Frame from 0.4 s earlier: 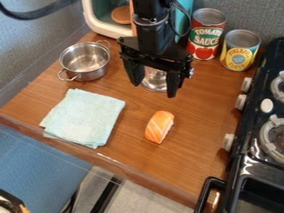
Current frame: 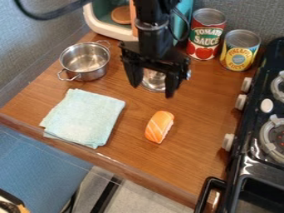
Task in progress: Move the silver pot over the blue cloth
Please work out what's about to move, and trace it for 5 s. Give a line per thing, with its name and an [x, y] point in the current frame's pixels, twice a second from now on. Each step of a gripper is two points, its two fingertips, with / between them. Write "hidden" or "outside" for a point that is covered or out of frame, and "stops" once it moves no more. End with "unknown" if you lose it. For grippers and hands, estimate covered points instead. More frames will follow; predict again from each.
silver pot: [85, 61] [85, 61] [85, 61] [84, 61] [82, 61] [79, 56] [63, 61] [74, 88] [73, 102] [74, 110] [75, 112]
black robot gripper: [135, 87]/[169, 97] [120, 74]/[151, 83] [105, 62]/[132, 69] [99, 59]/[120, 64] [99, 61]/[112, 66] [98, 58]/[104, 61] [87, 65]/[94, 68] [97, 93]/[104, 96] [96, 108]/[104, 112] [96, 109]/[112, 113] [95, 102]/[120, 108]

